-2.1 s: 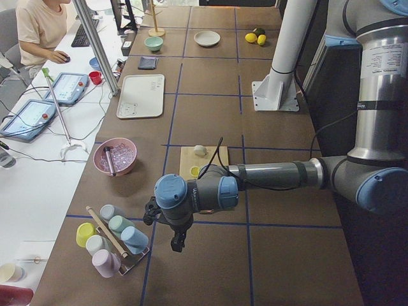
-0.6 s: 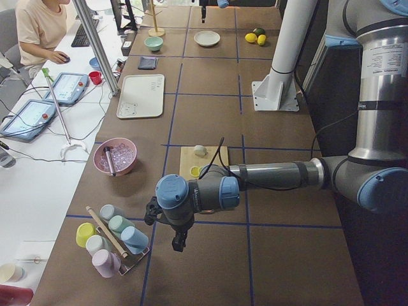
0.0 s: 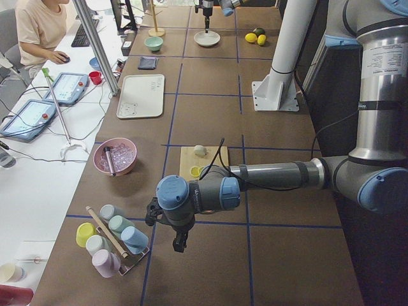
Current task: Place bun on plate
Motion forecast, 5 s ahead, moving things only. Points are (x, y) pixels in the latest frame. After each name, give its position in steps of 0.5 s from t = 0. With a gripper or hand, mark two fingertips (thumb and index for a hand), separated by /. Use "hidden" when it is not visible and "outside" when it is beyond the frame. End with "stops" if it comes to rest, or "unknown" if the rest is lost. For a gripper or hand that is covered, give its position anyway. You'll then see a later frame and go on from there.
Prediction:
round cream plate: (207, 38) (204, 39) (200, 40) (195, 49) (192, 65) (196, 79) (201, 93) stops
robot's left gripper: (184, 246)/(191, 221) (185, 246)/(191, 222) (185, 246)/(191, 222) (185, 246)/(191, 222) (185, 247)/(191, 222) (185, 247)/(191, 223) (185, 247)/(192, 223) (184, 247)/(191, 222) (182, 245)/(189, 221) (179, 243)/(187, 219) (169, 240)/(179, 217)
robot's right gripper: (207, 34)/(207, 30) (207, 34)/(207, 33) (201, 34)/(201, 33) (191, 44)/(191, 44) (195, 73)/(195, 72) (203, 85)/(203, 85) (202, 82)/(202, 79) (189, 57)/(189, 51) (187, 27)/(185, 21) (200, 6)/(197, 1) (212, 2)/outside

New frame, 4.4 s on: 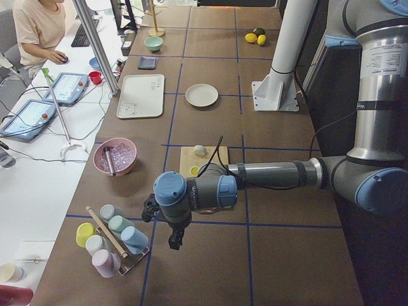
small white bun: (200, 150) (200, 150) (200, 150) (200, 150) hidden hidden (200, 150) (200, 150) (198, 140) (195, 126) (197, 114)
robot's left gripper: (180, 244)/(187, 219) (170, 241)/(180, 217) (164, 231)/(171, 207) (162, 207)/(171, 186) (172, 187)/(177, 168) (182, 177)/(186, 161) (194, 159)/(198, 144) (201, 158)/(205, 145) (202, 155)/(204, 149) (199, 140)/(200, 137) (202, 106)/(202, 103)
robot's right gripper: (199, 8)/(196, 2) (211, 2)/outside stops

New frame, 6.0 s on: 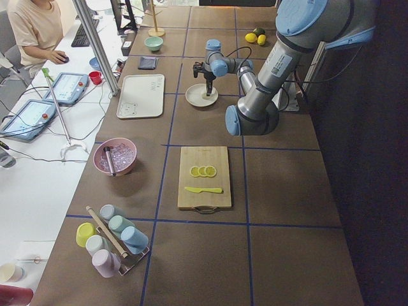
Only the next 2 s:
hand on the left: (62, 55)/(68, 57) (62, 54)/(67, 57) (68, 46)/(73, 48) (74, 37)/(80, 37) (80, 29)/(86, 27)
robot's left gripper: (208, 97)/(208, 91) (206, 96)/(206, 87) (197, 107)/(200, 97) (175, 142)/(183, 128) (174, 197)/(182, 177)

